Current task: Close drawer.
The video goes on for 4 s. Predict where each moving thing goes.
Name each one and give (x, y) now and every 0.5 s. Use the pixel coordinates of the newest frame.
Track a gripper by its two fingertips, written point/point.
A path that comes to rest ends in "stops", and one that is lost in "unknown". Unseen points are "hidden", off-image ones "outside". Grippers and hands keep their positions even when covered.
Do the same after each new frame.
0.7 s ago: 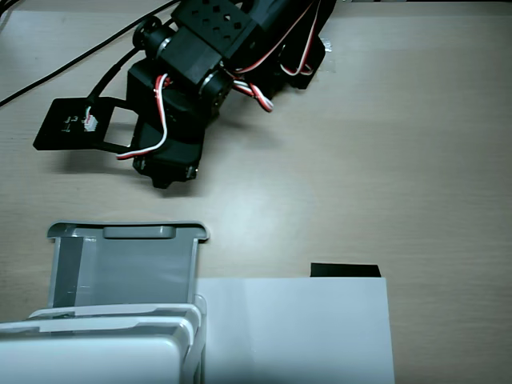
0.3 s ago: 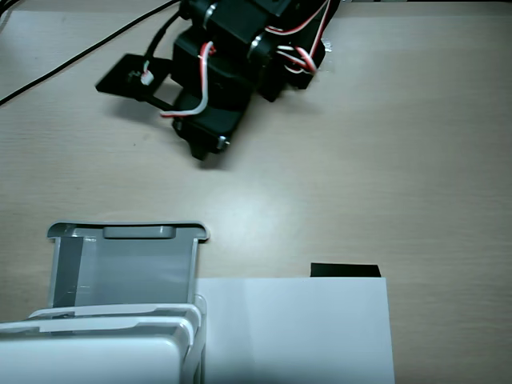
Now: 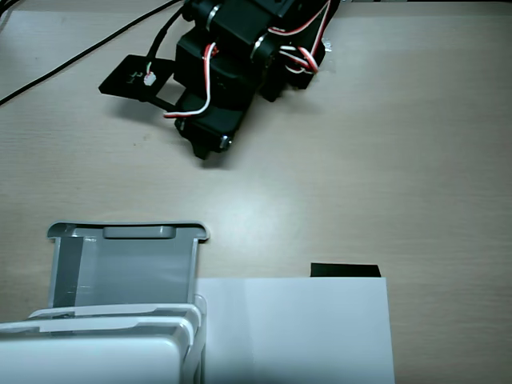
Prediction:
gray plastic drawer: (124, 275) (124, 275) (124, 275) (124, 275) (124, 275) (120, 305) (117, 335) (115, 346) (115, 346)
gripper: (207, 153)/(207, 153) (208, 153)/(208, 153) (209, 151)/(209, 151) (192, 151)/(192, 151) (182, 182)/(182, 182) (151, 237)/(151, 237) (127, 280)/(127, 280) (131, 290)/(131, 290) (152, 231)/(152, 231)

